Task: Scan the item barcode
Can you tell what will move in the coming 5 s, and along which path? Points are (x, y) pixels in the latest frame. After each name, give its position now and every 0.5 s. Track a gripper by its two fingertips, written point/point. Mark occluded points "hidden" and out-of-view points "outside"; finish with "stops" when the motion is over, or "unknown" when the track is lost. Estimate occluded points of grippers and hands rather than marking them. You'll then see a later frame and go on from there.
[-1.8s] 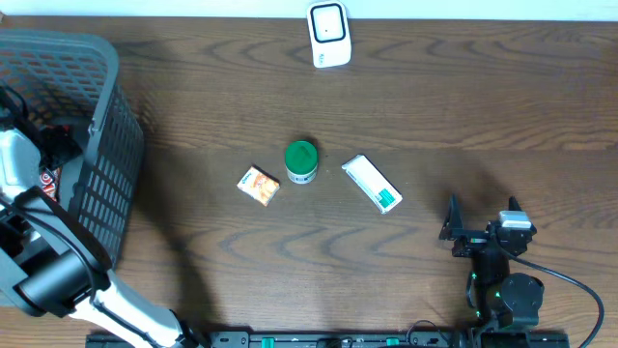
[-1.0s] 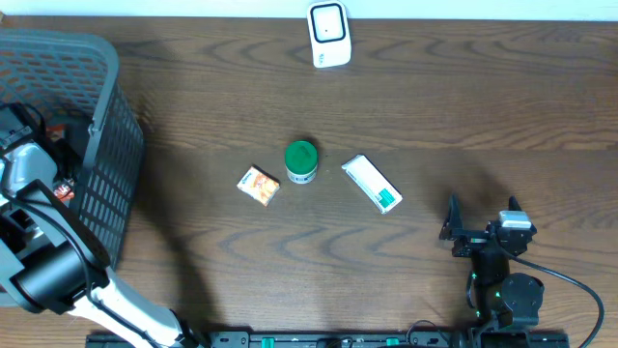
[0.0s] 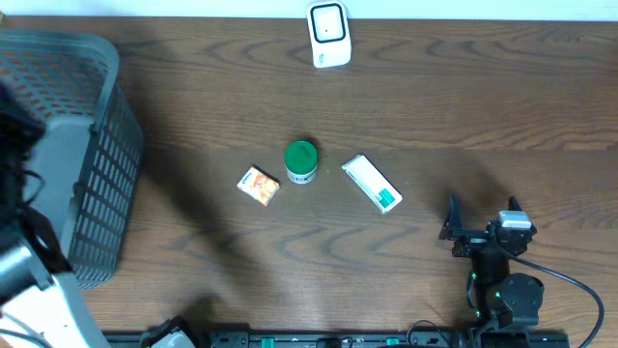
red candy bar: hidden hidden (237, 122) (246, 145) (257, 151) (267, 156) stops
robot's left gripper: (8, 82)/(13, 77) (220, 101)/(226, 101) (225, 129)/(231, 130) (231, 152)/(236, 153) (249, 158)/(278, 171) (193, 67)/(242, 81) (85, 32)/(164, 33) (5, 126)/(98, 118) outside/(5, 268) outside outside

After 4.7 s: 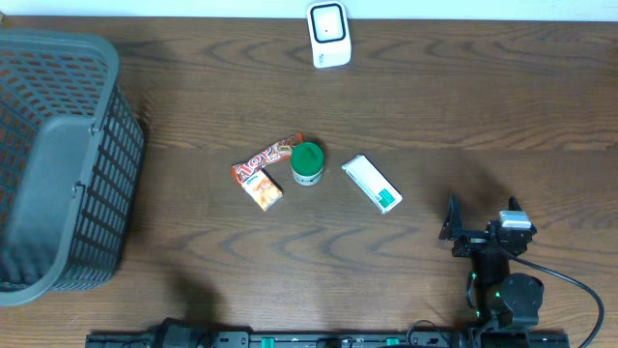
white and green box: (372, 184) (372, 184) (372, 184) (372, 184) (372, 184) (372, 184) (372, 184) (372, 184) (370, 183) (364, 186) (348, 197)
robot's left gripper: outside outside (8, 249)/(72, 218) (75, 223)/(123, 196) (104, 226)/(148, 201) (107, 230)/(151, 205) stops
robot's right gripper: (454, 195)/(507, 197) (440, 196)/(493, 190) (451, 193)/(505, 192) (429, 192)/(475, 188) (411, 201)/(452, 200) (378, 200)/(416, 194) (366, 208)/(404, 195) (369, 206)/(407, 190) (376, 200)/(391, 193) (372, 204)/(383, 199) (358, 215)/(367, 208)

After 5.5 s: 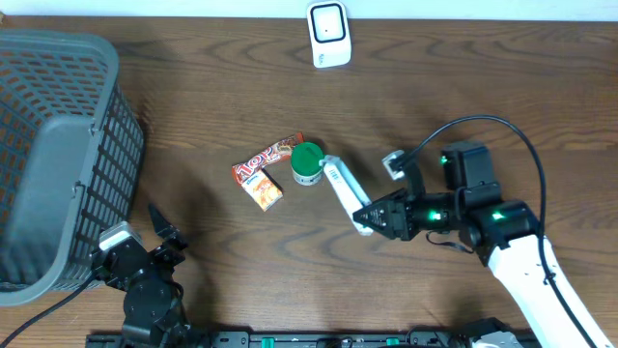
white and green box: (348, 195) (358, 188) (358, 188) (364, 144) (369, 100) (371, 40) (367, 31) (364, 38) (361, 45) (417, 80) (488, 122)
robot's right gripper: (356, 215)/(364, 210) (363, 209)/(370, 205) (364, 208)/(371, 205) (368, 175)/(379, 172) (370, 115)/(381, 113) (370, 55)/(384, 51) (365, 36)/(379, 29) (365, 45)/(378, 39) (363, 65)/(377, 59) (409, 73)/(425, 73) (521, 113)/(537, 121)

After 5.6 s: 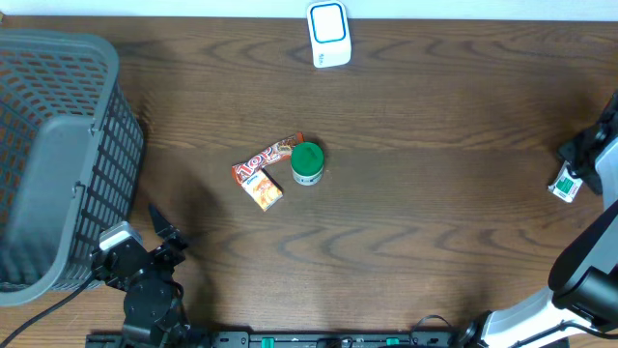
white jar with green lid: (307, 163) (307, 163) (307, 163) (307, 163) (307, 163) (307, 163) (310, 165) (334, 171) (355, 175) (361, 175) (361, 175)
robot's right gripper: (576, 153)/(601, 177) (513, 109)/(549, 140) (359, 130)/(402, 134) (299, 158)/(343, 163) (291, 151)/(333, 163) (283, 151)/(325, 163) (292, 160)/(328, 170) (314, 175)/(346, 178) (345, 169)/(385, 167) (342, 158)/(387, 173) (341, 151)/(380, 177)

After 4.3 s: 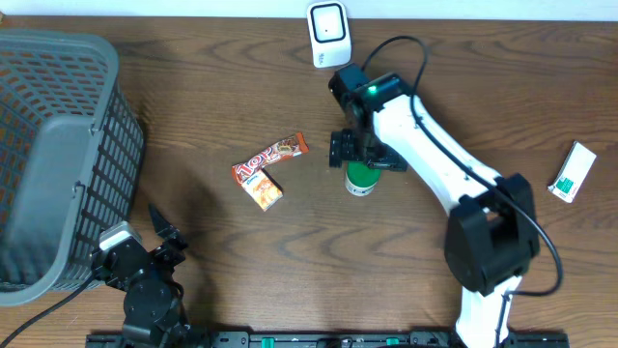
robot's right gripper: (342, 163)/(388, 167) (342, 155)/(383, 178) (344, 162)/(382, 187) (344, 174)/(376, 194) (342, 178)/(378, 197) (340, 176)/(376, 193) (341, 175)/(371, 189) (337, 178)/(374, 181) (338, 182)/(382, 186) (334, 170)/(375, 183) (343, 175)/(369, 185)

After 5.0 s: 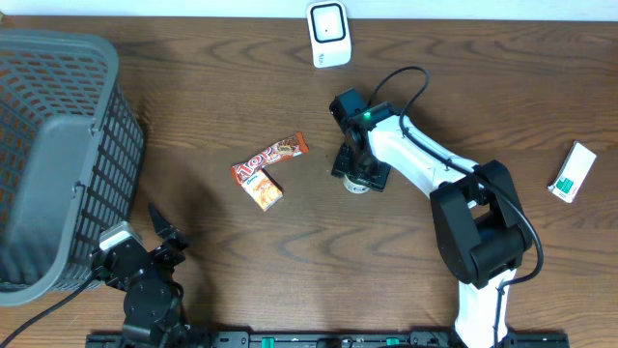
white jar with green lid: (359, 172) (354, 180) (360, 185) (363, 188) (358, 183) (351, 167) (344, 70) (336, 19) (340, 21) (343, 23) (346, 24)
robot's right gripper: (343, 175)/(369, 185) (336, 182)/(363, 189) (345, 188)/(371, 194) (342, 192)/(367, 198) (339, 192)/(364, 198) (331, 175)/(355, 180) (323, 73)/(349, 71) (321, 22)/(347, 20) (323, 9)/(350, 7) (330, 4)/outside (348, 40)/(376, 36)

